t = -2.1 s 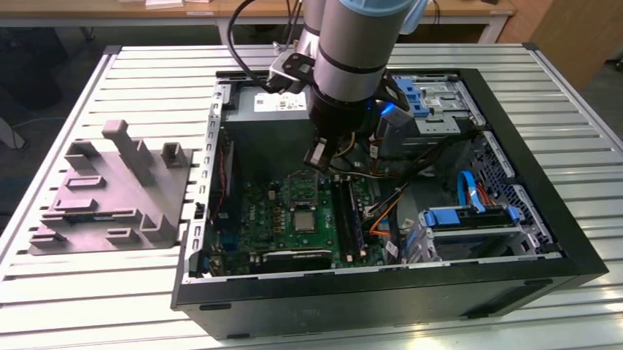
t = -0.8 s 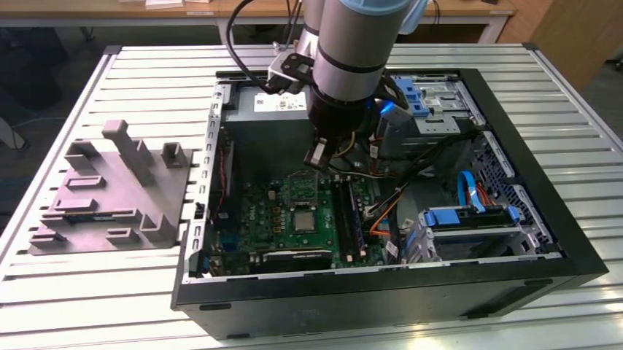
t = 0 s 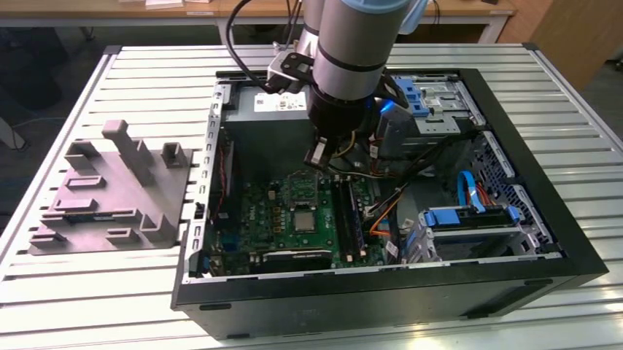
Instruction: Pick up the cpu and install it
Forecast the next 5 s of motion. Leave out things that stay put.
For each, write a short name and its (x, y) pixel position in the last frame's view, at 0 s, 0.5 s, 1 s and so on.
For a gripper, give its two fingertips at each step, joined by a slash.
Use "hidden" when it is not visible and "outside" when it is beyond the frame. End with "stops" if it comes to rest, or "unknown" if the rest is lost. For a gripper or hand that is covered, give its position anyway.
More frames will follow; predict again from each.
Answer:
metal CPU socket load plate: (303, 189) (303, 189) (303, 189) (303, 189) (303, 190) (303, 190) (303, 191) (303, 192) (303, 193) (303, 195) (303, 201)
gripper: (322, 169)/(322, 169) (322, 169)/(322, 169) (322, 171)/(322, 171) (322, 173)/(321, 174) (321, 175)/(321, 175) (321, 177)/(321, 177) (321, 179)/(321, 179) (321, 181)/(321, 182) stops

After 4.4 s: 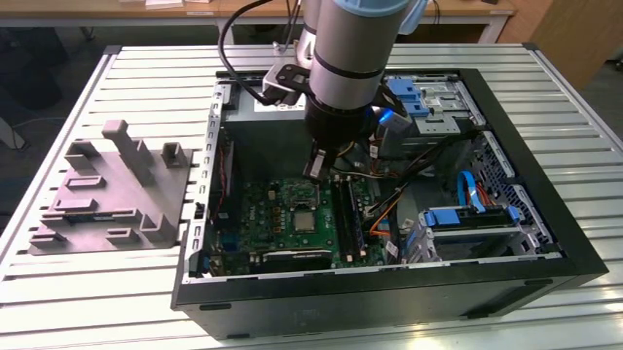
metal CPU socket load plate: (303, 193) (303, 200) (303, 206) (303, 213) (304, 219) stops
gripper: (321, 184)/(320, 185) (321, 186)/(320, 186) (320, 187)/(320, 188) (320, 190)/(320, 190) (319, 192)/(319, 192) (319, 192)/(319, 193) (319, 192)/(319, 193) (319, 192)/(319, 193) (323, 191)/(323, 192) (328, 190)/(328, 190) (333, 188)/(332, 188)

